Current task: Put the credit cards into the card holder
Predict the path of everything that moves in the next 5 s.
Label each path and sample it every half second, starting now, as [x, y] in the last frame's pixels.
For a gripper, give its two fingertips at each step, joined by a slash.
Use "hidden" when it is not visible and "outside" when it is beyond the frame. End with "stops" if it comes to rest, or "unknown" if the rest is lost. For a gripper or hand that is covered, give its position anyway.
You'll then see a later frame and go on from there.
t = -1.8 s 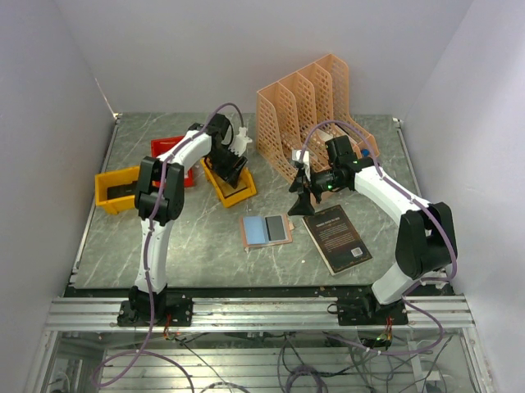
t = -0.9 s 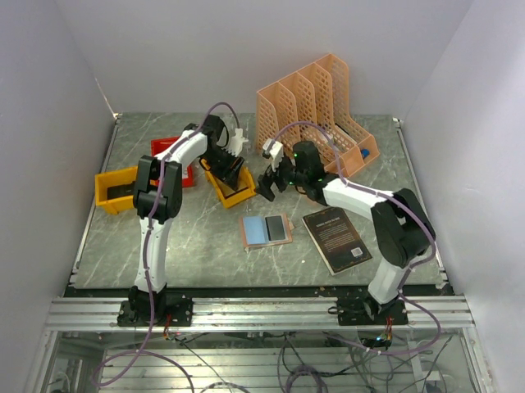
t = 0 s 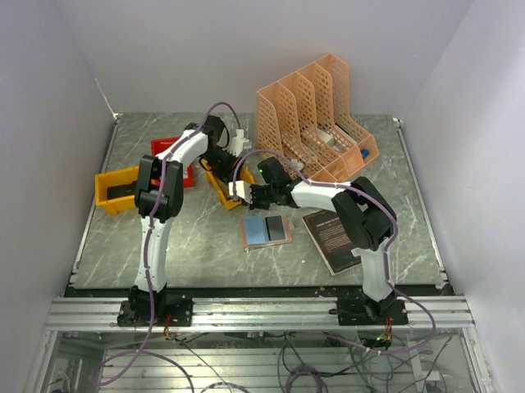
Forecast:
robot's left gripper: [235, 188]/[241, 191] [234, 186]/[237, 189] [238, 183]/[241, 185] [237, 187]/[241, 189] [235, 184]/[238, 186] [237, 187]/[241, 189] [238, 189]/[238, 189] [232, 181]/[233, 181] [232, 184]/[235, 185] [230, 183]/[233, 183] [228, 181]/[231, 182]

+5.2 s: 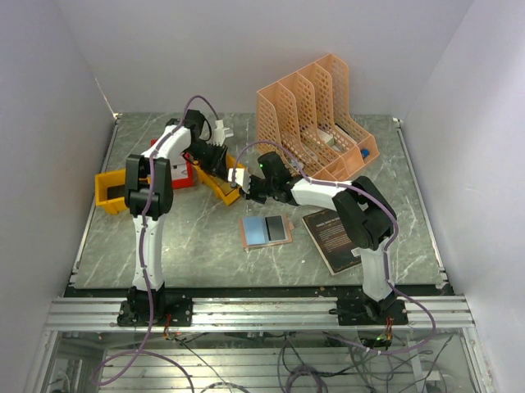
gold credit card: [221, 179] [220, 178] [223, 165] [225, 151] [240, 157] [260, 173] [267, 196] [275, 200] [277, 201] [276, 205] [276, 213]
robot's left gripper: [227, 180]/[229, 181] [228, 178]/[228, 178] [220, 164]/[220, 164] [223, 152]/[223, 152] [240, 155]/[240, 155] [259, 174]/[259, 174] [266, 197]/[266, 197] [273, 202]/[273, 202] [277, 203]/[277, 203] [266, 203]/[271, 207] [249, 224]/[256, 224]
robot's right gripper: [243, 196]/[243, 195] [243, 196]/[243, 195] [241, 197]/[242, 194] [253, 192]/[251, 171] [291, 201]/[288, 176] [299, 191]/[297, 172] [295, 202]/[295, 188] [288, 195]/[287, 188] [284, 194]/[284, 192] [283, 194]/[283, 193] [281, 205]/[281, 205]

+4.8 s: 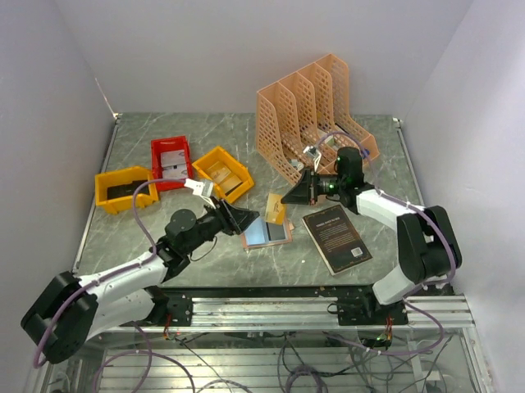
gold credit card: [276, 209] [276, 218] [274, 224] [274, 226] [273, 227] [271, 227] stops
robot's left gripper: [249, 209]/[257, 211] [251, 234]/[255, 233] [249, 238]/[252, 238] [247, 240]/[250, 239] stops
robot's right gripper: [281, 200]/[281, 199] [280, 209]/[281, 209] [278, 215]/[279, 215] [278, 217]/[278, 217] [277, 218]/[278, 218] [274, 218]/[275, 218] stops

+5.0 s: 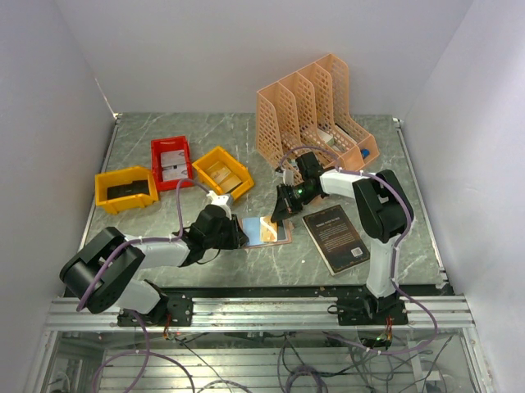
robot's left gripper: [244, 238]/[247, 238] [244, 238]/[247, 238] [243, 238]/[247, 238] [244, 238]/[247, 238] [244, 238]/[247, 238] [244, 236]/[248, 236] [261, 227]/[264, 228] [272, 228]/[276, 228] stops

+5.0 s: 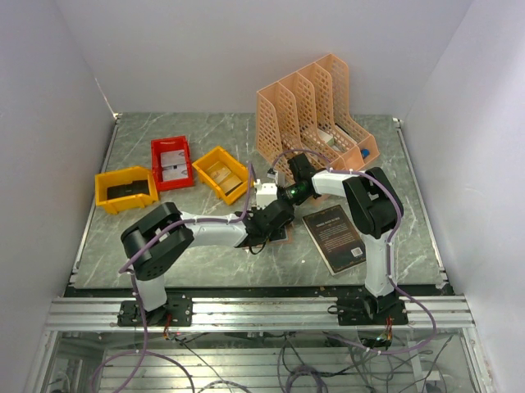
robot's left gripper: [271, 225]/[275, 225] [265, 226]/[270, 226] [262, 223]/[268, 223] [251, 220]/[259, 220] [238, 219]/[251, 218] [240, 222]/[252, 219] [243, 225]/[250, 223] [245, 228]/[246, 228] [245, 229]/[245, 229] [249, 231]/[249, 231] [256, 229]/[256, 229]
robot's right gripper: [263, 223]/[265, 223] [263, 222]/[265, 223] [262, 221]/[265, 221] [264, 220]/[267, 219] [265, 212]/[268, 210] [259, 220]/[259, 219] [266, 223]/[266, 222] stops

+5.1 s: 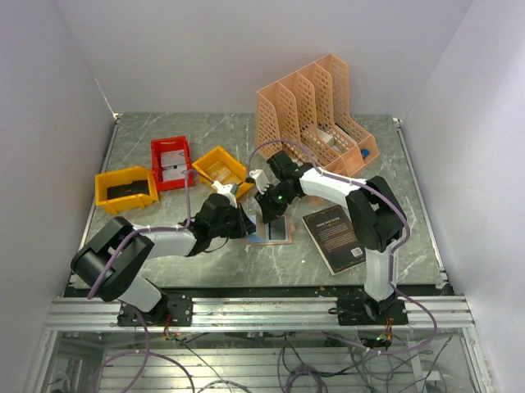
gold credit card: [261, 226] hidden [272, 228] stops
red bin with silver cards: [172, 163] [172, 163] [172, 163] [172, 163] [172, 163] [172, 163] [172, 163] [174, 175] [176, 187] stops
robot's left gripper: [257, 228]/[257, 228] [265, 227]/[265, 227] [275, 231]/[275, 231] [254, 209]/[262, 210] [181, 164]/[194, 161] [175, 168]/[175, 168] [176, 178]/[176, 178] [186, 191]/[186, 191] [192, 202]/[192, 202] [172, 197]/[172, 197] [178, 180]/[178, 180]
robot's right gripper: [264, 222]/[265, 220] [271, 209]/[272, 207] [280, 197]/[281, 195] [279, 197]/[280, 195] [278, 200]/[280, 195] [278, 205]/[278, 204] [278, 208]/[278, 207] stops

